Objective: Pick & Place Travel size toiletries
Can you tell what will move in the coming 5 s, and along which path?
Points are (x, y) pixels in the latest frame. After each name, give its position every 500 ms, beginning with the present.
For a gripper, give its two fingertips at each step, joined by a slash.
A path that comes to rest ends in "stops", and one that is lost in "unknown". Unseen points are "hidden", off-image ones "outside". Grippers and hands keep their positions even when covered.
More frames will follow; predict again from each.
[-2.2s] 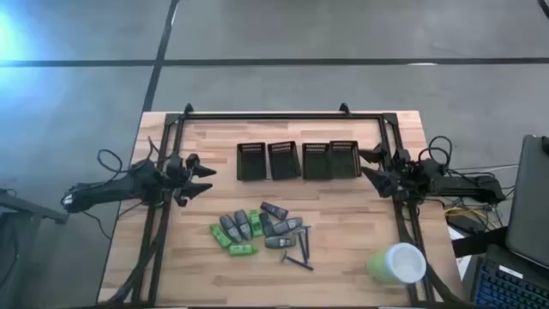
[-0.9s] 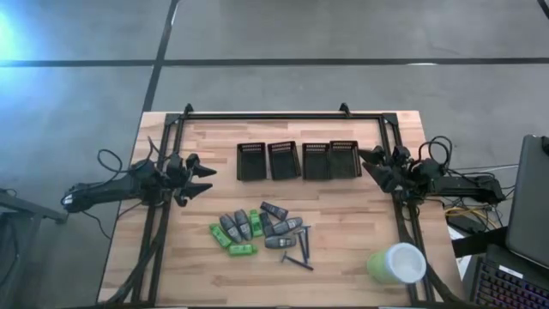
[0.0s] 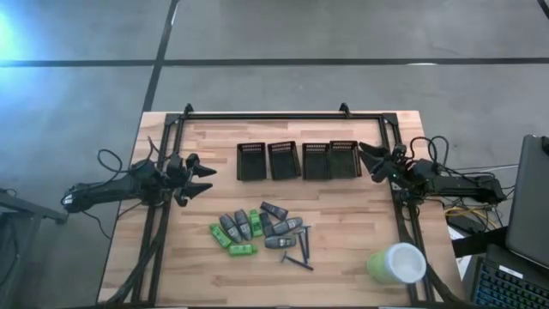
robot's right gripper: (358, 151)/(359, 144) (359, 149)/(360, 143) (362, 160)/(360, 147) (374, 171)/(370, 148) (347, 163)/(343, 140) (329, 159)/(322, 145) (319, 169)/(311, 166) (305, 207)/(309, 208) (307, 228)/(319, 229) (306, 243)/(318, 241) (310, 246)/(325, 244)

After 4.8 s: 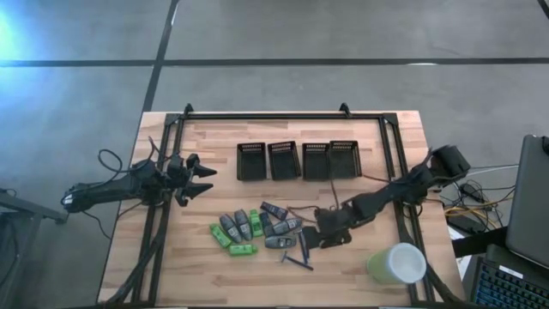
dark blue razor: (307, 240) (307, 240) (307, 240) (307, 240) (307, 240) (310, 240) (312, 240) (314, 239) (317, 234) hidden (335, 175)
robot's right gripper: (306, 250)/(320, 249) (303, 243)/(318, 240) (300, 239)/(312, 237) (300, 238)/(313, 238) (303, 237)/(314, 237) (306, 238)/(313, 237) (310, 240)/(311, 239) (313, 238)/(313, 238) (316, 230)/(317, 230) (316, 220)/(317, 220) (330, 179)/(331, 179)

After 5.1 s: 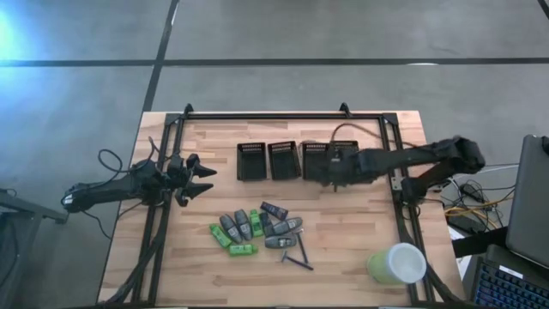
dark blue razor: (335, 175) hidden hidden hidden hidden hidden hidden (343, 161) stops
robot's right gripper: (335, 173)/(336, 173) (342, 161)/(343, 161) (348, 153)/(349, 153) (344, 160)/(345, 160) (341, 162)/(344, 162) (335, 156)/(345, 156) (325, 172)/(335, 172) (316, 201)/(326, 201) (303, 222)/(312, 220) (299, 238)/(310, 234) (294, 252)/(304, 246)

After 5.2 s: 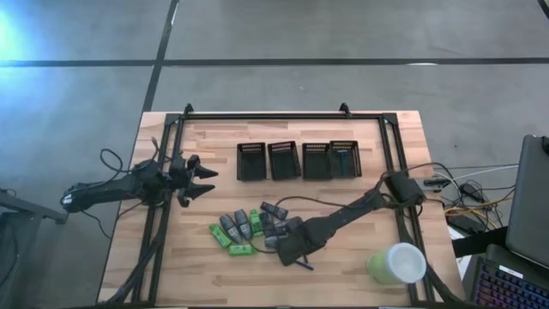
dark blue razor: (302, 245) (305, 245) hidden hidden hidden hidden hidden (346, 161) stops
robot's right gripper: (297, 250)/(305, 245) (302, 246)/(305, 244) (304, 243)/(305, 243) (307, 228)/(308, 228) (327, 197)/(328, 197) (344, 169)/(345, 169) (344, 159)/(345, 159) (344, 159)/(345, 159) (342, 162)/(343, 162) (340, 161)/(344, 161) (328, 159)/(336, 157)

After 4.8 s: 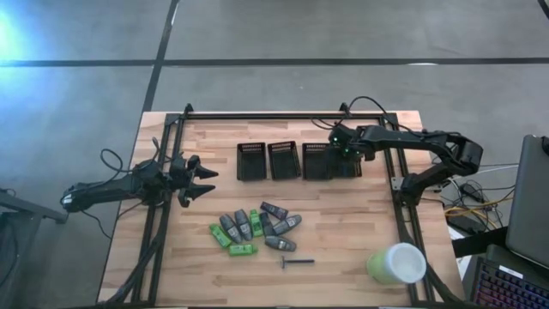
robot's left gripper: (218, 175)/(216, 187) (218, 175)/(216, 187) (218, 175)/(216, 187) (218, 175)/(216, 187) (217, 172)/(215, 182) (219, 186)/(217, 189) (212, 214)/(207, 224) (222, 230)/(215, 239) (223, 242)/(215, 251) (226, 239)/(219, 248) (227, 231)/(220, 239)
robot's right gripper: (335, 160)/(343, 160) (321, 159)/(329, 157) (315, 169)/(322, 166) (310, 178)/(317, 174) (305, 178)/(310, 175) (303, 177)/(306, 175) (304, 178)/(306, 177) (313, 181)/(314, 179) (314, 181)/(317, 177) stops

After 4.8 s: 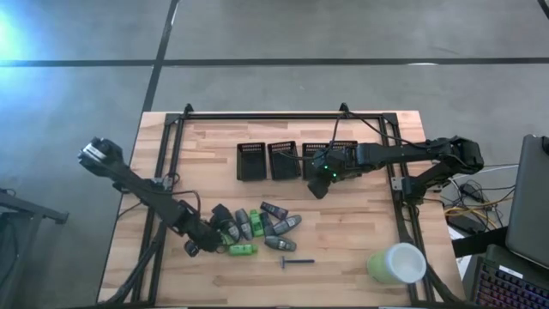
small green bottle: (222, 234) (221, 235) (221, 236) (224, 224) (232, 197) (243, 177) (250, 169) (253, 161) (255, 155) (255, 159) (255, 161)
robot's left gripper: (227, 233)/(219, 241) (227, 232)/(219, 240) (225, 235)/(218, 242) (224, 227)/(219, 235) (237, 188)/(237, 196) (247, 174)/(248, 181) (254, 162)/(257, 166) (252, 152)/(248, 158) (253, 151)/(258, 155) (249, 154)/(256, 156) (251, 158)/(261, 160)
robot's right gripper: (313, 182)/(318, 176) (313, 182)/(318, 175) (313, 182)/(318, 176) (314, 181)/(317, 177) (310, 180)/(312, 177) (296, 193)/(296, 191) (296, 194)/(296, 192) (297, 196)/(297, 192) stops

